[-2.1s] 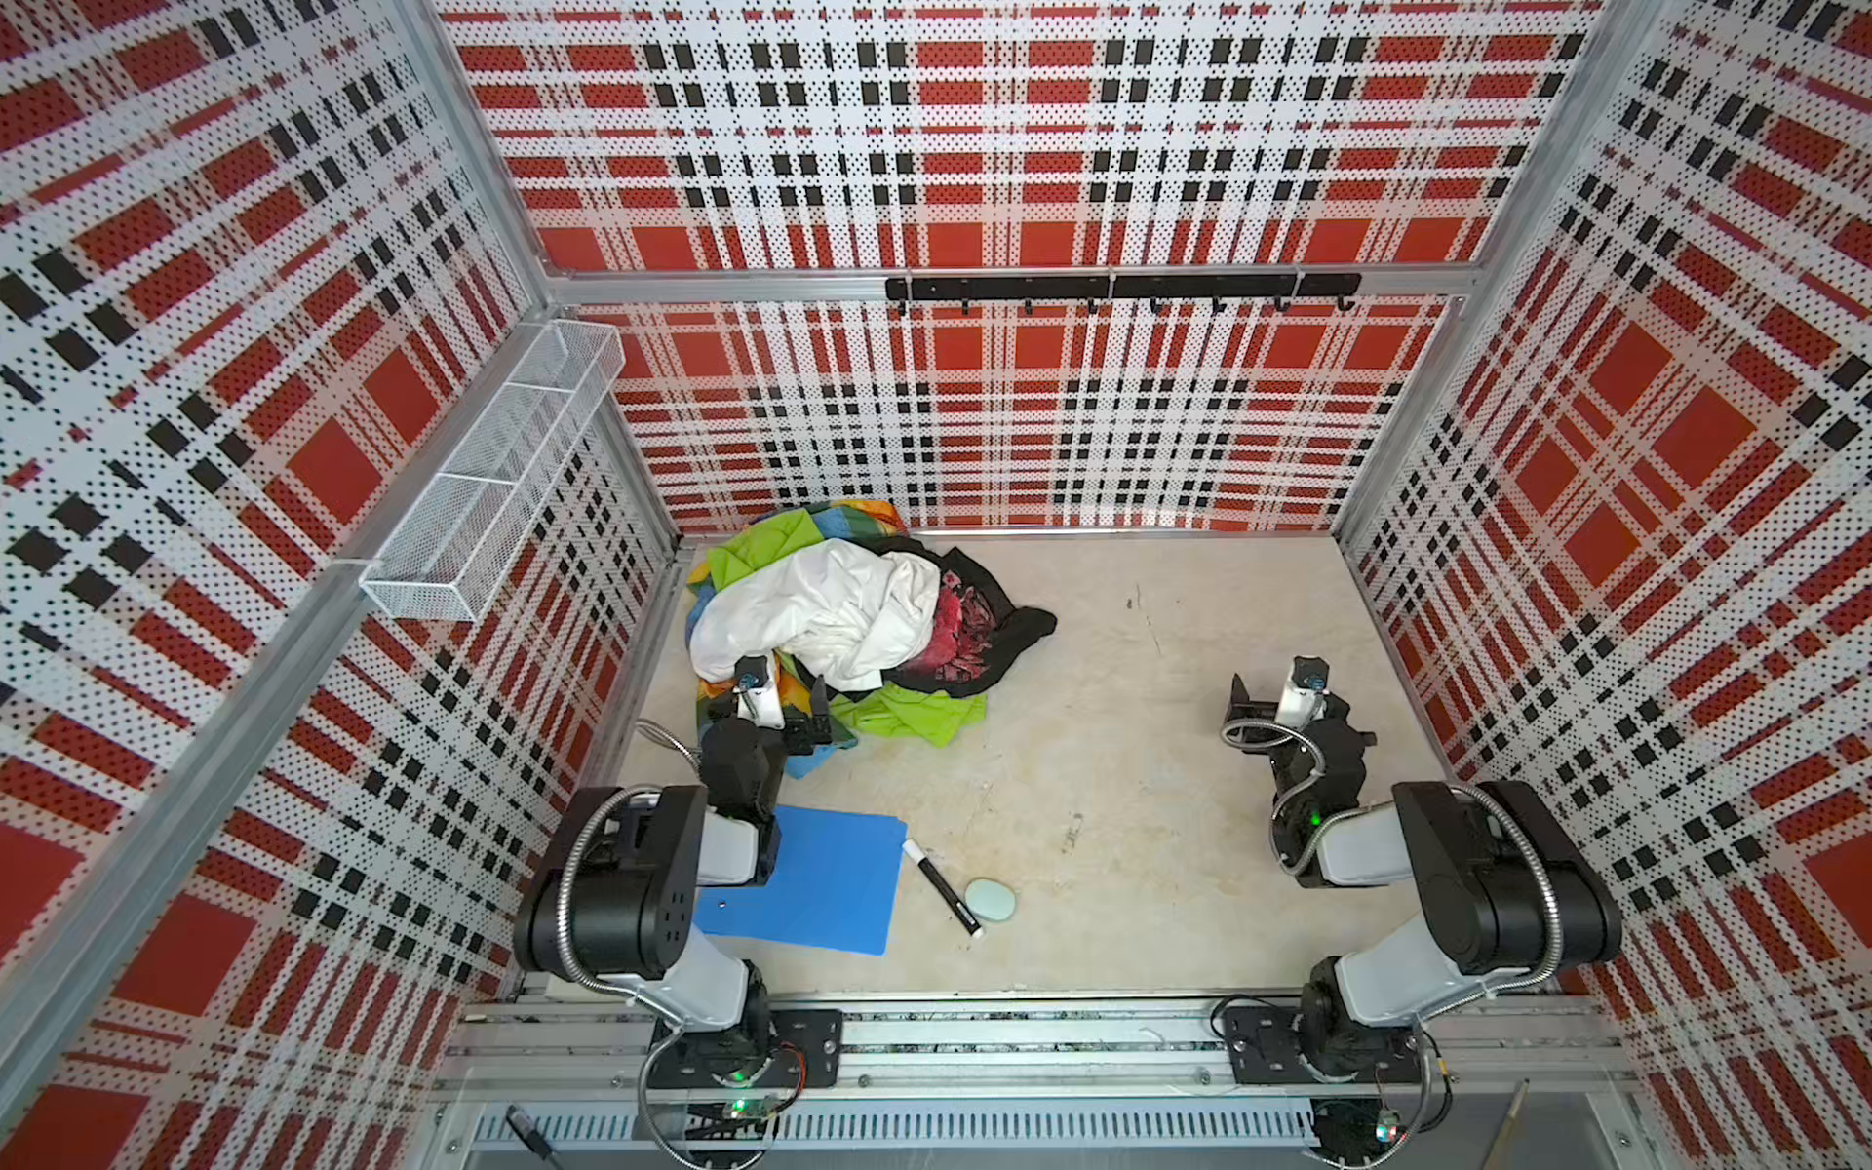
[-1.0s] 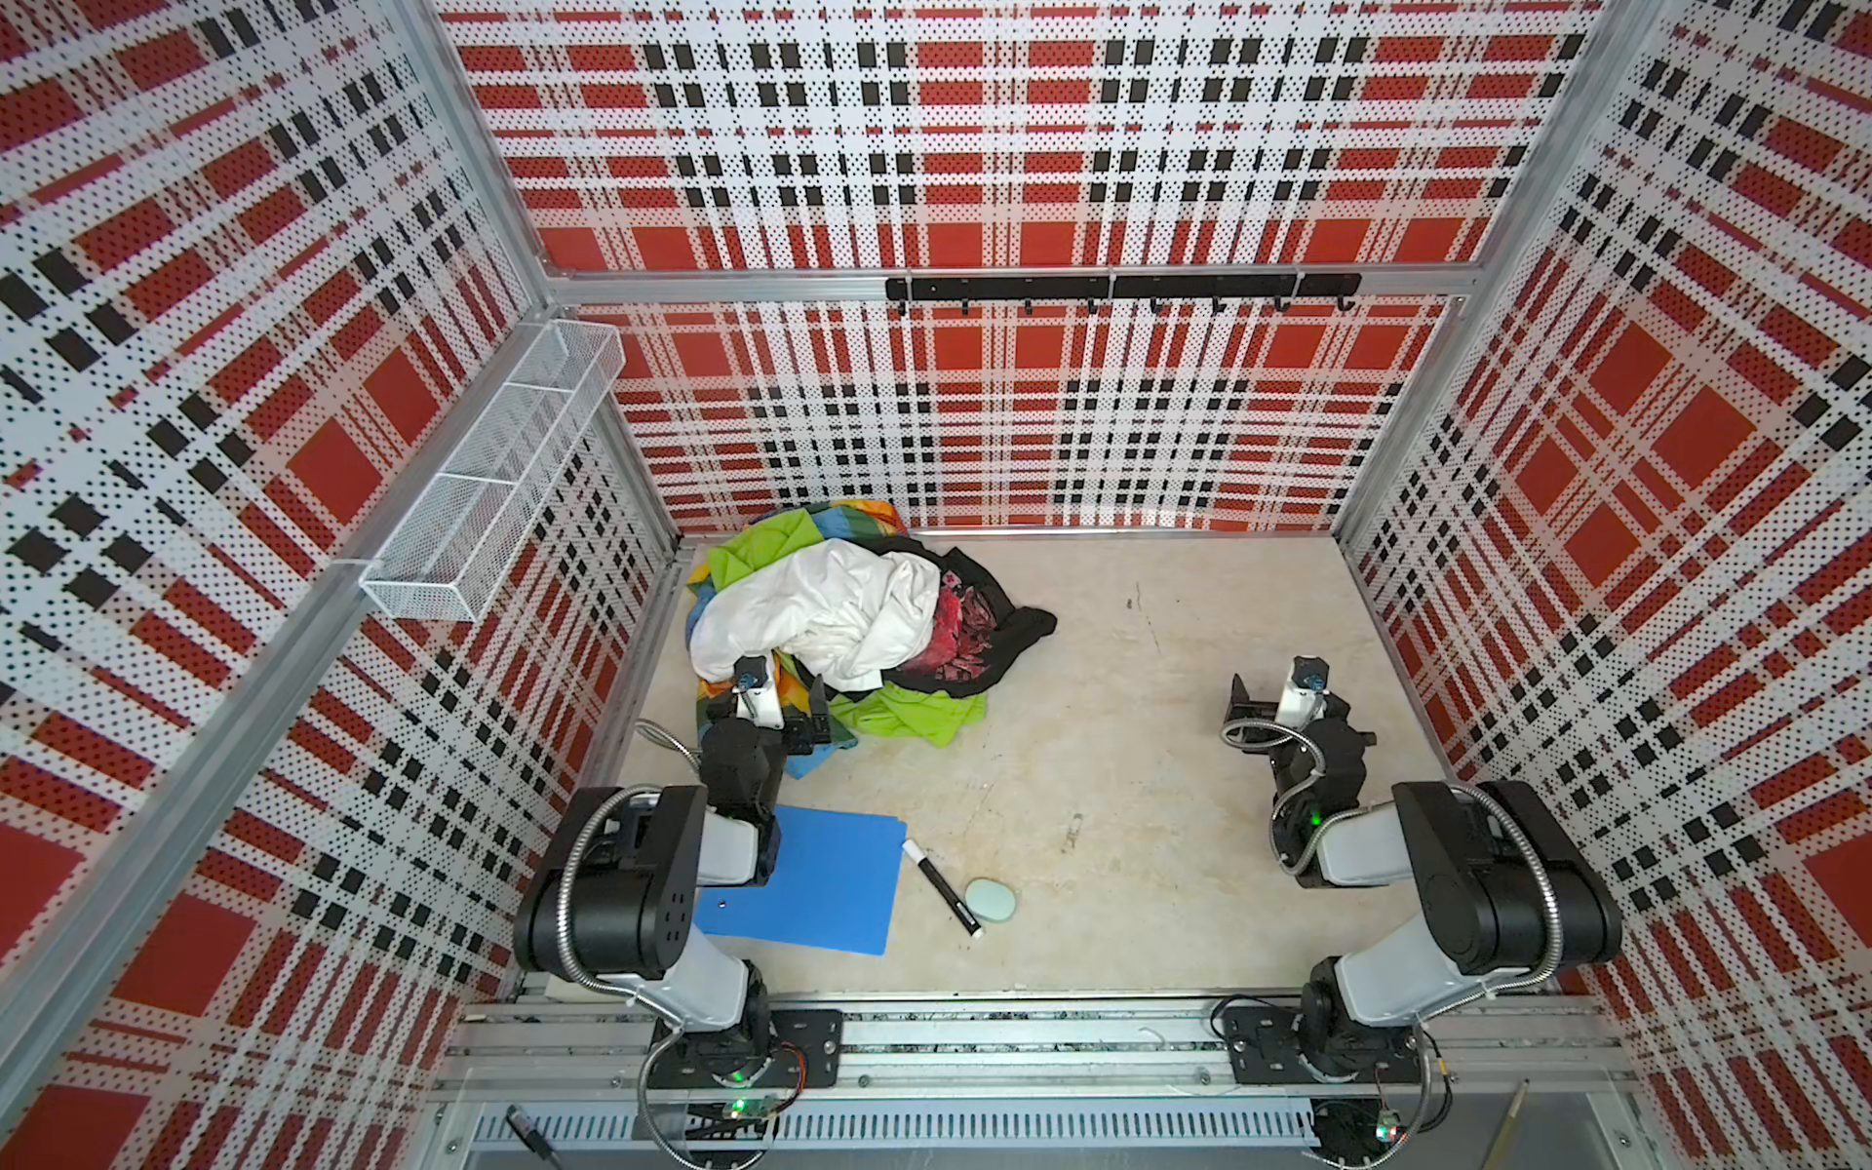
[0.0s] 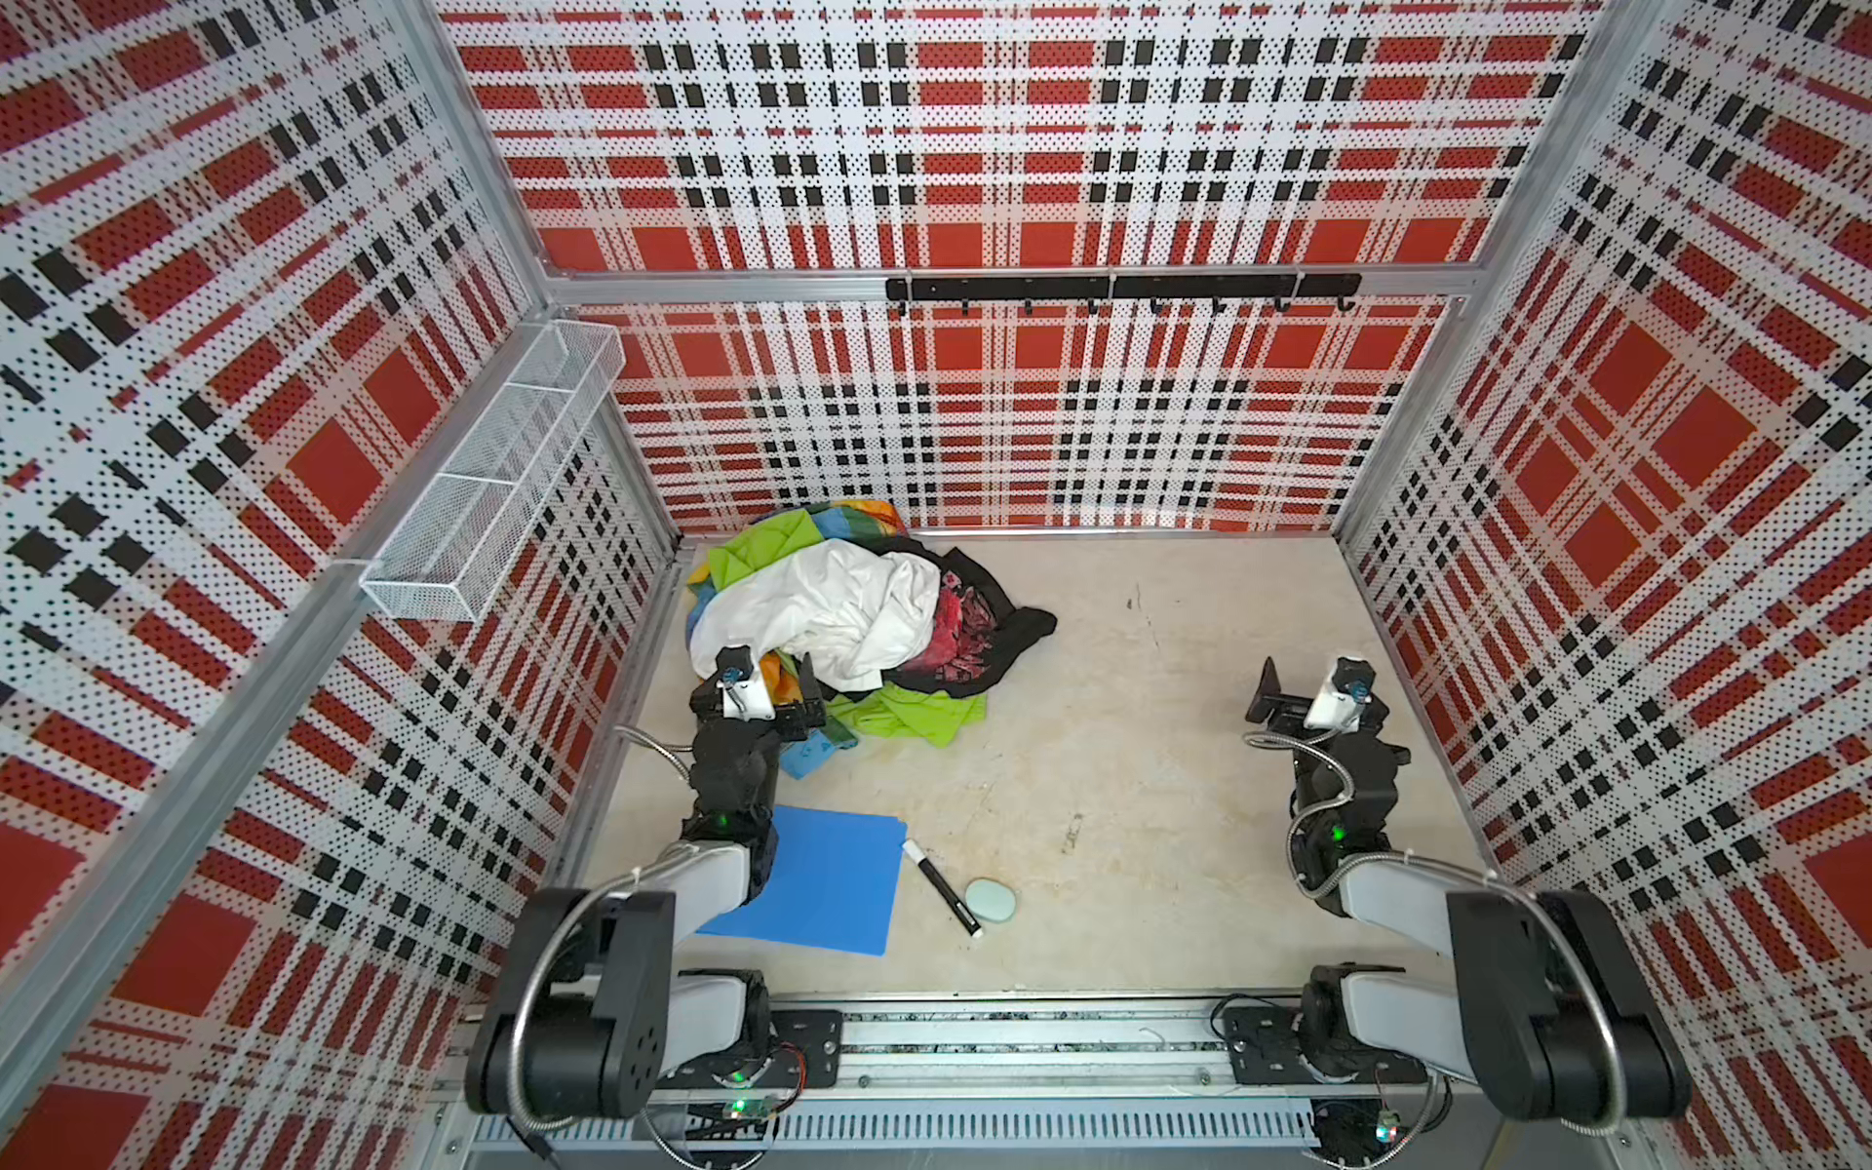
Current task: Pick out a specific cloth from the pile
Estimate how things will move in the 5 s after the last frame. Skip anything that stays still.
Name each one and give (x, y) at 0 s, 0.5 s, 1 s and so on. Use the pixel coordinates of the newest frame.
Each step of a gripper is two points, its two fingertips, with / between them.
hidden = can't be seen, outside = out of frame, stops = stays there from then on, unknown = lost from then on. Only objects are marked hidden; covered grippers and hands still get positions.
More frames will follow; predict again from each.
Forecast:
black cloth with red print: (956, 620) (956, 620) (956, 620) (956, 620) (954, 620) (954, 620) (956, 614) (954, 605) (945, 590) (942, 578) (947, 563)
left gripper: (708, 670)/(804, 661) (750, 598)/(831, 601) (851, 538)/(889, 565) (836, 567)/(869, 588) (836, 570)/(871, 588) (844, 573)/(877, 590) stops
right gripper: (1269, 658)/(1363, 679) (1226, 629)/(1301, 647) (1085, 605)/(1126, 597) (1028, 605)/(1051, 594) (993, 641)/(1001, 622) (991, 639)/(994, 626) (997, 608)/(1000, 597) (994, 565)/(997, 553) (979, 501)/(982, 490) (972, 476)/(974, 464) (981, 452)/(984, 440)

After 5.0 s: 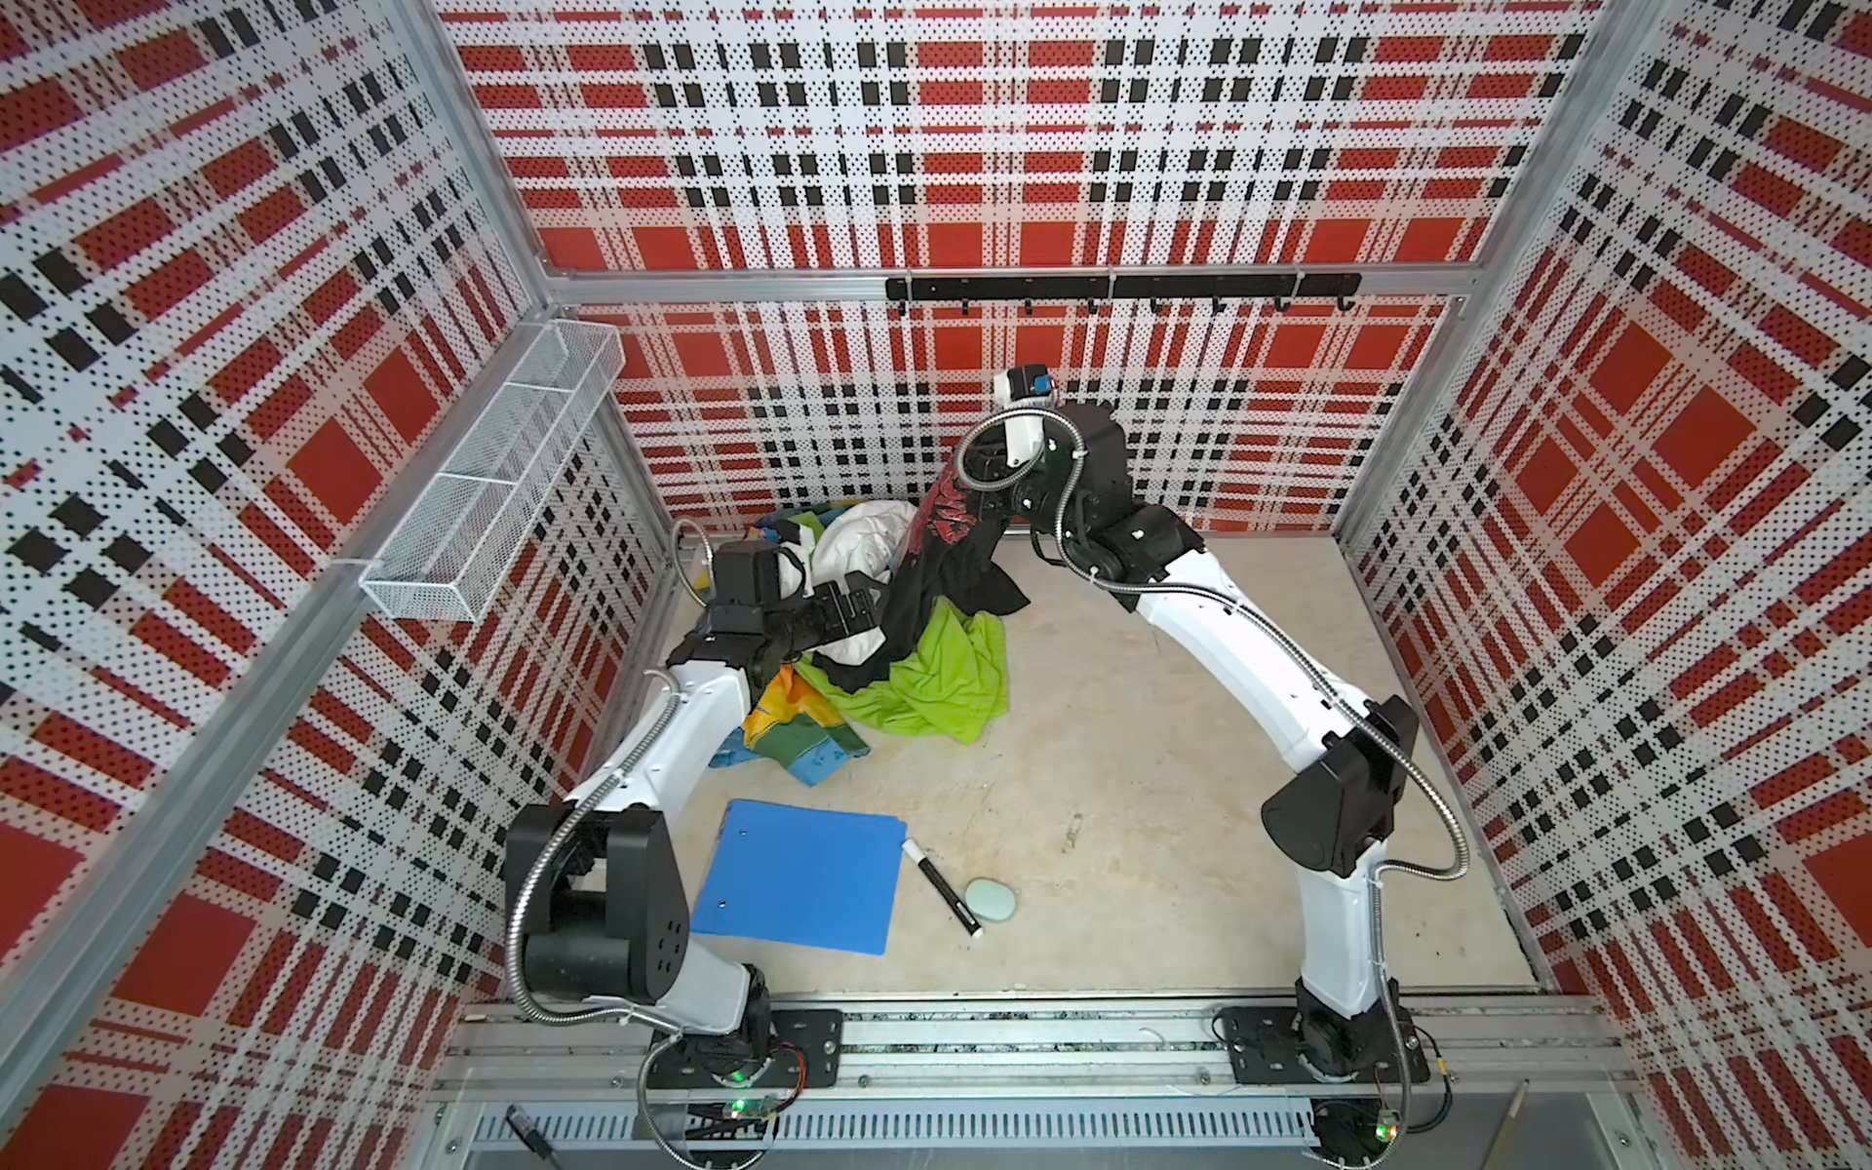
black cloth with red print: (945, 567) (978, 521) (1019, 503) (1081, 456) (1208, 467) (1198, 572) (1213, 615) (1219, 632) (1192, 676) (1160, 700) (1150, 707)
white cloth: (831, 582) (833, 605) (840, 618) stops
left gripper: (854, 573)/(886, 591) (858, 573)/(890, 591) (861, 574)/(893, 591) (864, 576)/(899, 593) (871, 573)/(906, 591) (937, 565)/(975, 580) (964, 595)/(1004, 609) (957, 597)/(995, 609) (962, 600)/(1000, 615) stops
right gripper: (977, 459)/(980, 448) (1026, 375)/(1032, 364) (1071, 332)/(1077, 320) (1165, 289)/(1174, 277) (1288, 287)/(1297, 275) (1266, 426)/(1275, 414) (1302, 480)/(1311, 468) (1273, 496)/(1282, 484) (1236, 590)/(1244, 579) (1200, 648)/(1209, 636) (1168, 682)/(1176, 669)

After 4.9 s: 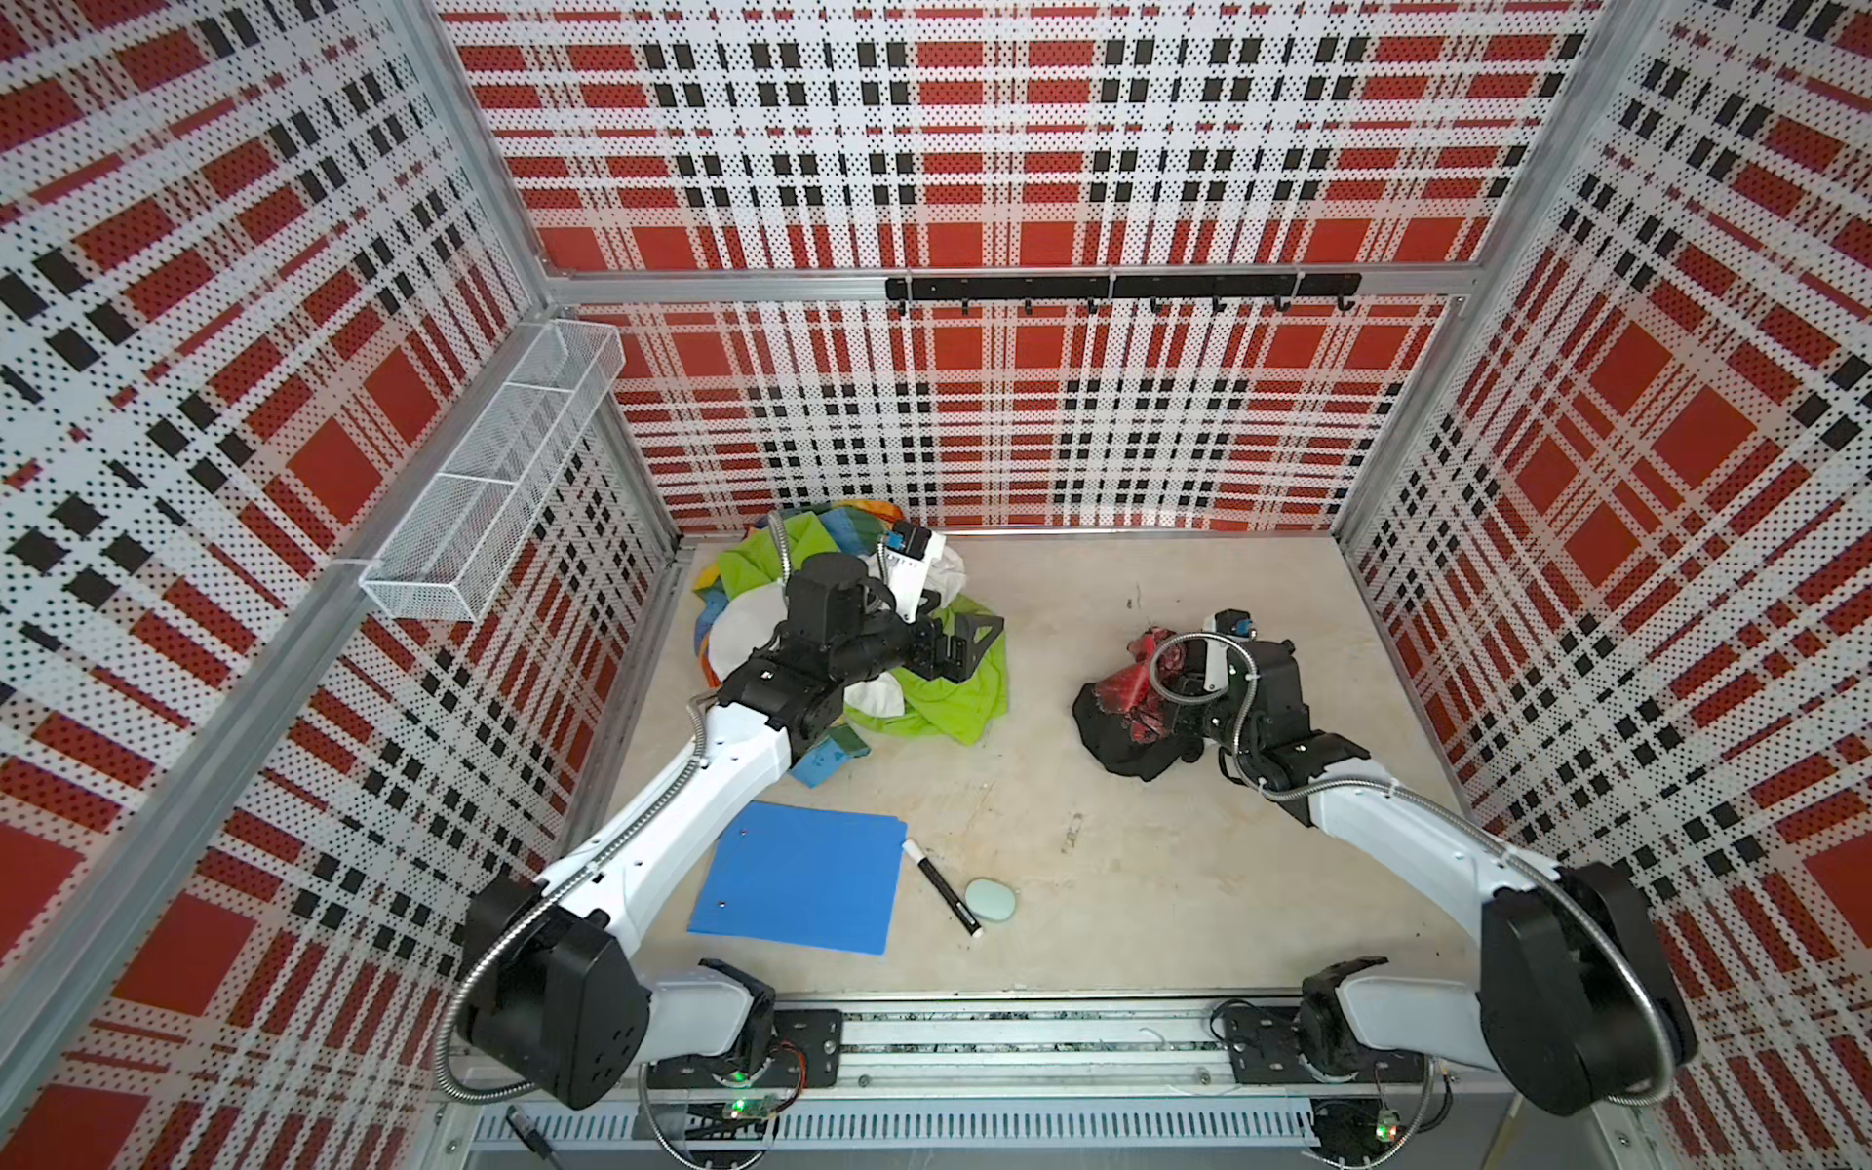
black cloth with red print: (1150, 708) (1150, 705) (1158, 696) (1164, 693) (1161, 693) (1159, 677) (1161, 669) stops
right gripper: (1170, 676)/(1179, 664) (1161, 705)/(1167, 687) (1182, 682)/(1193, 655) (1204, 673)/(1224, 641) (1164, 684)/(1171, 649) (1128, 684)/(1134, 655) (1138, 675)/(1148, 646) (1156, 671)/(1165, 643) (1150, 684)/(1156, 657) (1155, 676)/(1166, 648) (1189, 660)/(1217, 623)

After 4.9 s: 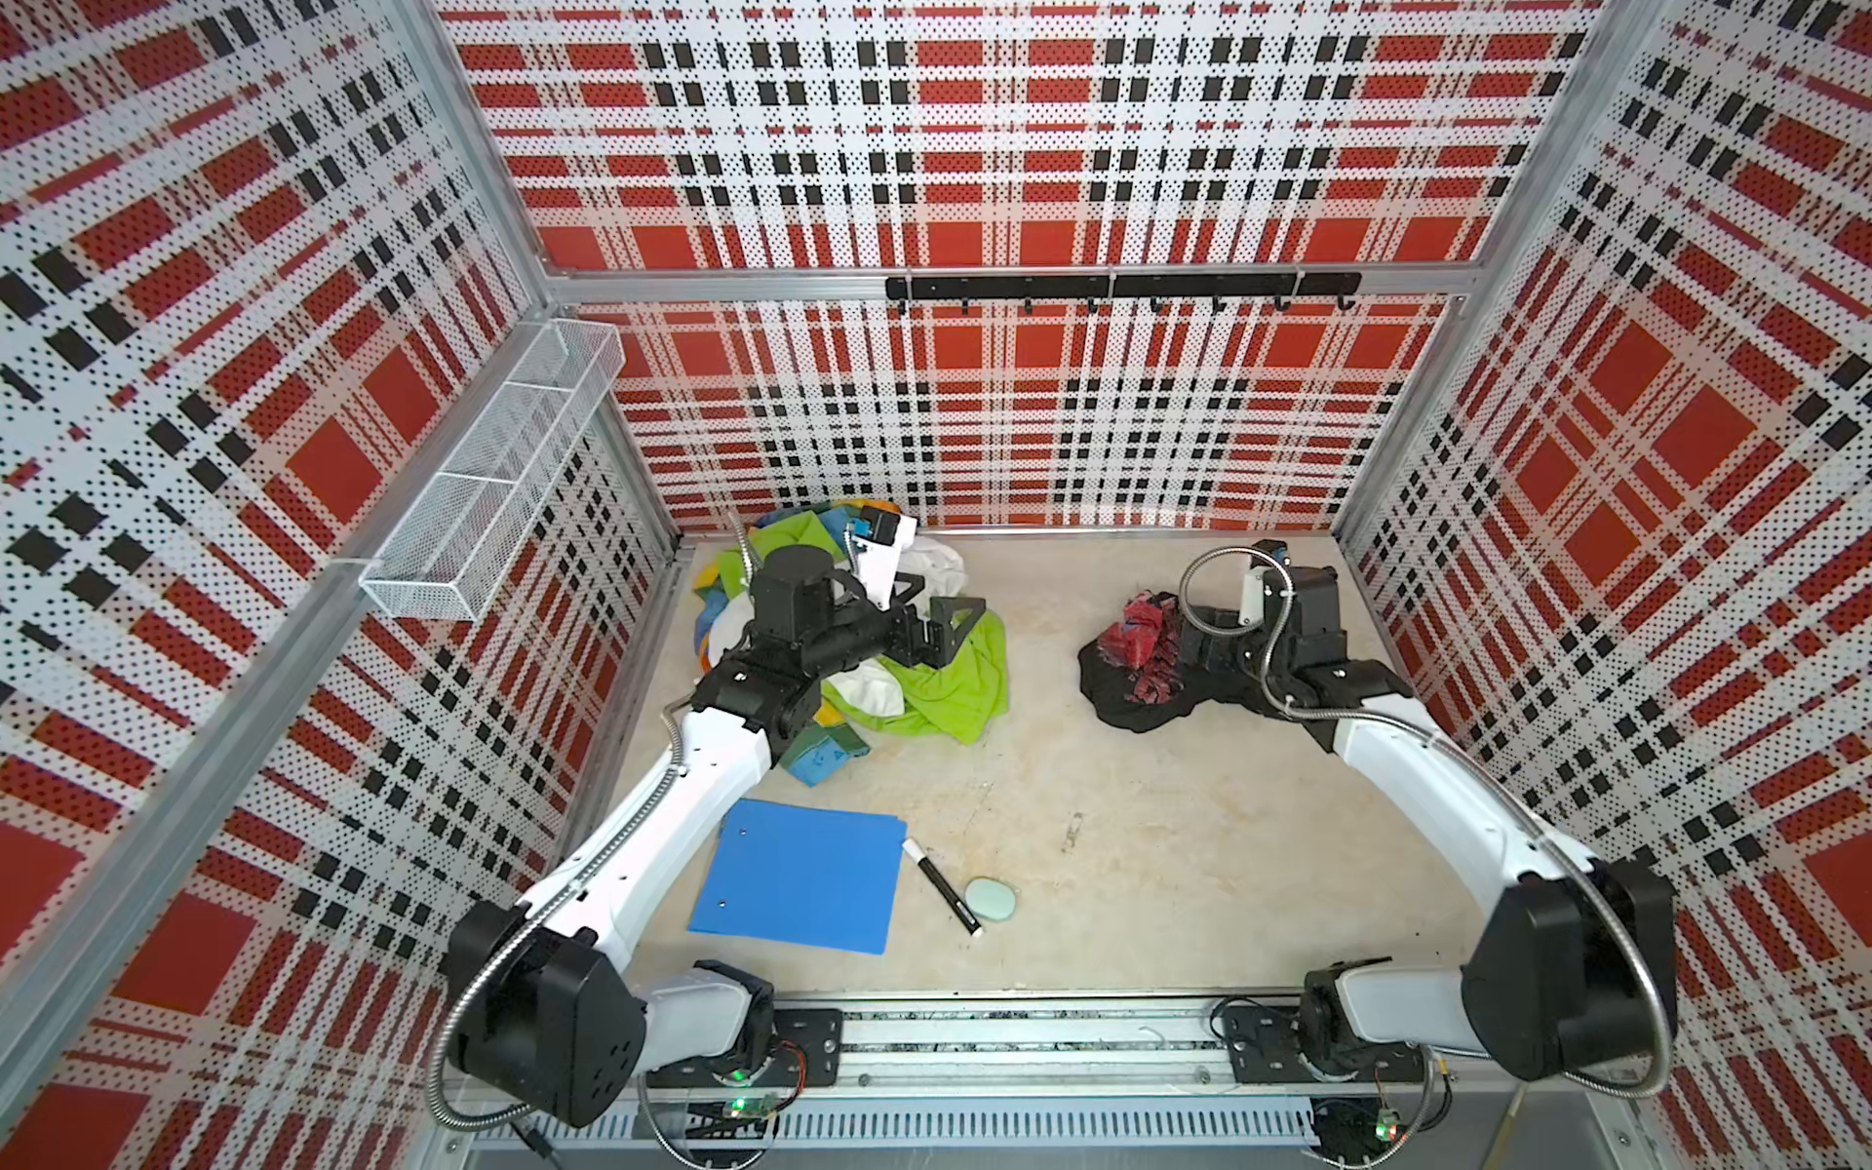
left gripper: (951, 591)/(989, 603) (904, 579)/(951, 591) (779, 652)/(859, 658) (727, 680)/(822, 681) stops
right gripper: (1185, 658)/(1208, 620) (1208, 670)/(1252, 635) (1223, 680)/(1294, 670) (1228, 684)/(1310, 684) (1232, 690)/(1317, 690) (1230, 680)/(1320, 684) (1238, 673)/(1328, 679) (1245, 673)/(1336, 681) (1243, 681)/(1337, 692) (1252, 711)/(1346, 728) (1257, 672)/(1348, 693)

